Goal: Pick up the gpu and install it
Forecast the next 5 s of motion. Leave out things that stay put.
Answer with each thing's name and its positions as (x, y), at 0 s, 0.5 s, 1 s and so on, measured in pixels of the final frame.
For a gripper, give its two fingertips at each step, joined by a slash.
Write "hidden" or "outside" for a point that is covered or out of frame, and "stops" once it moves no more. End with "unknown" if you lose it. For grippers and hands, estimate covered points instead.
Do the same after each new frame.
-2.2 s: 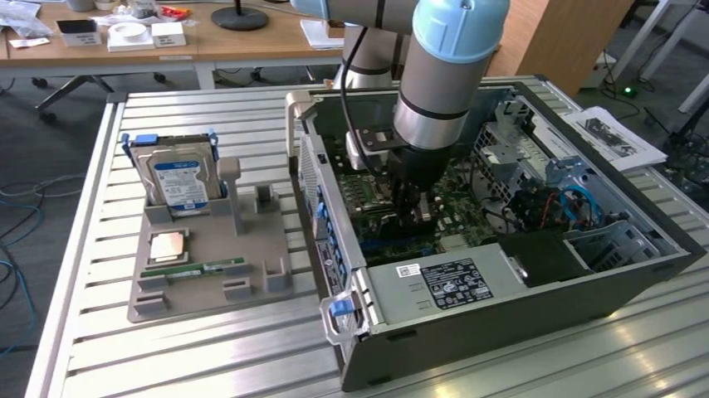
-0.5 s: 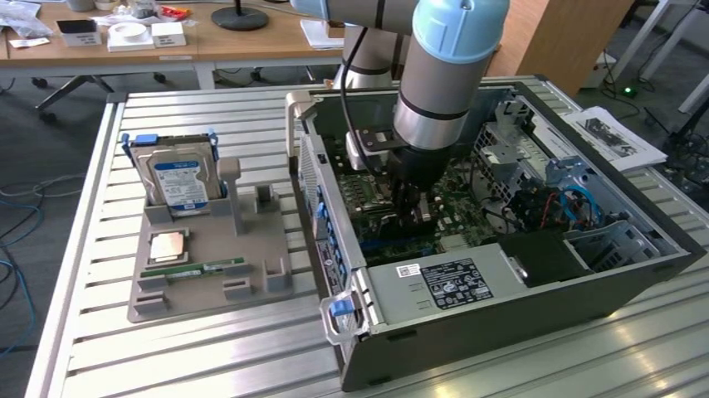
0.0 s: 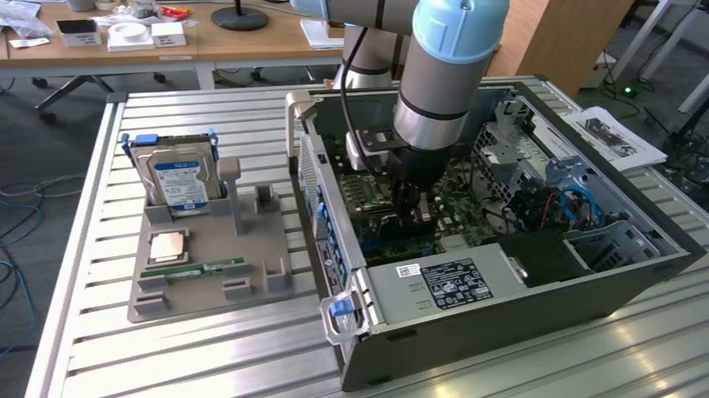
gripper: (395, 219)/(398, 229) (395, 219)/(398, 229) (395, 219)/(398, 229) (395, 220)/(398, 229) (395, 220)/(398, 229) (395, 220)/(398, 229) (395, 220)/(398, 229) (394, 218)/(399, 230) (394, 215)/(400, 231) (396, 208)/(402, 225) (399, 198)/(405, 215)

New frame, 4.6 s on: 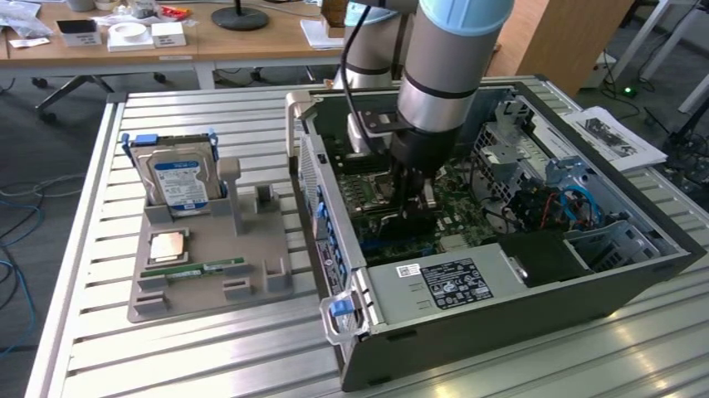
gripper: (396, 206)/(402, 223) (399, 196)/(405, 213) (402, 187)/(408, 203) (405, 178)/(411, 195) (407, 170)/(414, 187) (409, 165)/(416, 182) (409, 165)/(416, 182) (409, 165)/(416, 182) (409, 165)/(416, 182) (409, 165)/(416, 182) (411, 170)/(414, 177)

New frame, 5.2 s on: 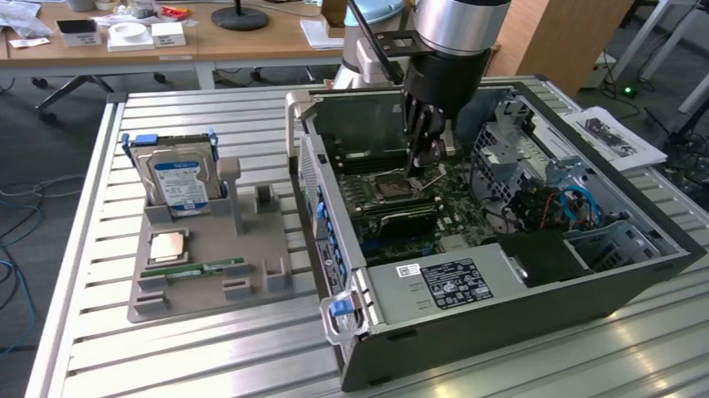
gripper: (412, 172)/(413, 175) (412, 173)/(412, 174) (412, 174)/(412, 175) (410, 179)/(410, 179) (408, 183)/(408, 183) (406, 187)/(406, 187) (404, 191)/(404, 192) (402, 195)/(402, 195) stops

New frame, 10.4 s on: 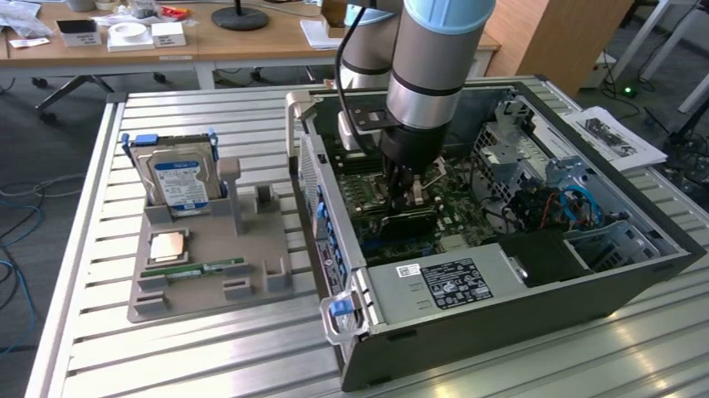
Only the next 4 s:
gripper: (392, 211)/(392, 211) (392, 211)/(392, 211) (391, 211)/(391, 212) (391, 211)/(391, 212) (391, 210)/(391, 211) (392, 205)/(392, 205) (395, 196)/(395, 196) (398, 186)/(398, 186) (399, 180)/(399, 180)

